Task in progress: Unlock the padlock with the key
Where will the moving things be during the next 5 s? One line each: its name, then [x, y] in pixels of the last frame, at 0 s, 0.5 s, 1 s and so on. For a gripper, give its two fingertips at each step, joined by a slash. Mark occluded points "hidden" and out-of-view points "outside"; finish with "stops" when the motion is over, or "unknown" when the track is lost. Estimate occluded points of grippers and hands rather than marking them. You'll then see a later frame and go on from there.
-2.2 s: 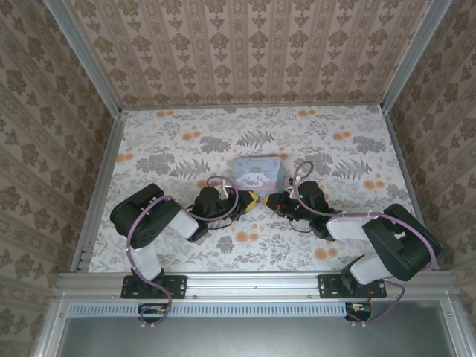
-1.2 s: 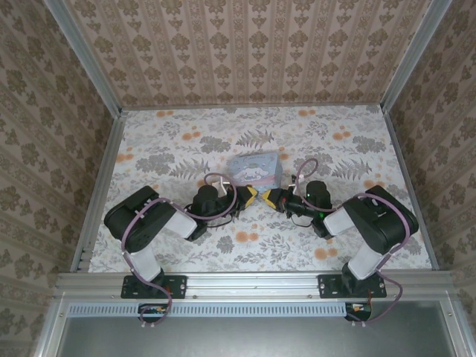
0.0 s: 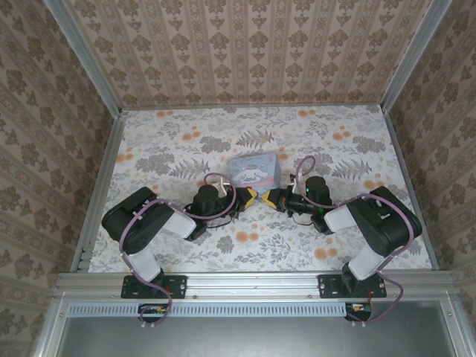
robot's right gripper: [263, 197]/[263, 197] [262, 195]/[262, 195] [262, 197]/[262, 197] [260, 196]/[260, 196] [260, 196]/[261, 196] [254, 196]/[255, 196] [254, 197]/[254, 197] [260, 197]/[266, 207] [270, 207]/[278, 210] [267, 219]/[278, 213] [260, 215]/[271, 207]

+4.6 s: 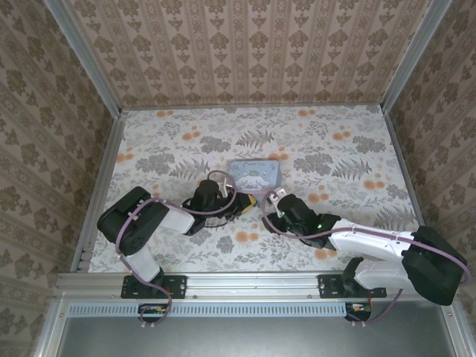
robot's left gripper: [253, 203]/[254, 202] [254, 203]/[254, 202] [254, 202]/[254, 202] [253, 202]/[254, 201] [253, 201]/[254, 201] [252, 203]/[254, 202] [243, 211]/[253, 204] [221, 186]/[236, 177] [220, 189]/[236, 180] [221, 189]/[237, 181] [221, 180]/[241, 177]
robot's right gripper: [265, 217]/[276, 210] [260, 216]/[270, 208] [256, 211]/[265, 204] [258, 205]/[260, 203] [254, 207]/[264, 201] [256, 203]/[266, 202] [259, 185]/[267, 188] [261, 195]/[268, 197] [258, 195]/[263, 196] [256, 197]/[259, 198] [257, 197]/[257, 197]

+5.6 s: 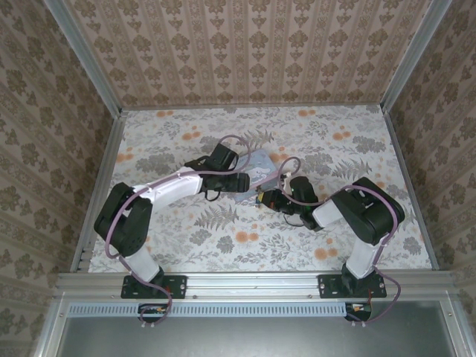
blue cartoon tin box: [252, 176] [256, 173] [260, 168] [264, 162] [267, 160] [270, 158] [271, 155] [263, 155] [261, 159] [260, 163] [259, 165]
small blue padlock: [259, 198] [263, 194] [268, 187] [275, 179] [279, 179] [281, 175] [295, 156] [283, 187] [275, 200] [268, 213] [263, 221]
small silver keys: [258, 205] [262, 200] [267, 193] [273, 185] [279, 185] [282, 181] [297, 161] [285, 193] [279, 206] [274, 220] [271, 228]
robot's left gripper: [222, 184]/[243, 185] [227, 183]/[248, 184] [234, 181]/[253, 181] [243, 176]/[261, 176] [245, 176]/[262, 176] [248, 175]/[264, 175] [252, 173]/[267, 174] [239, 183]/[261, 185] [226, 180]/[250, 181] [182, 175]/[208, 171] [134, 168]/[163, 164]
robot's right gripper: [261, 197]/[261, 197] [263, 195]/[264, 195] [270, 188]/[271, 188] [280, 175]/[280, 175] [283, 176]/[283, 177] [285, 173]/[285, 173] [297, 152]/[298, 152] [285, 184]/[286, 184] [265, 215]/[266, 215] [274, 203]/[288, 211] [315, 157]/[341, 164]

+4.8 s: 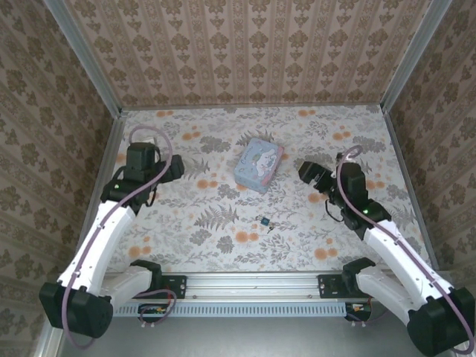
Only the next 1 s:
robot's left gripper: [148, 168]/[176, 162] [129, 179]/[155, 173] [143, 172]/[169, 172]
robot's right gripper: [303, 167]/[324, 177] [329, 158]/[356, 164] [321, 169]/[347, 171]

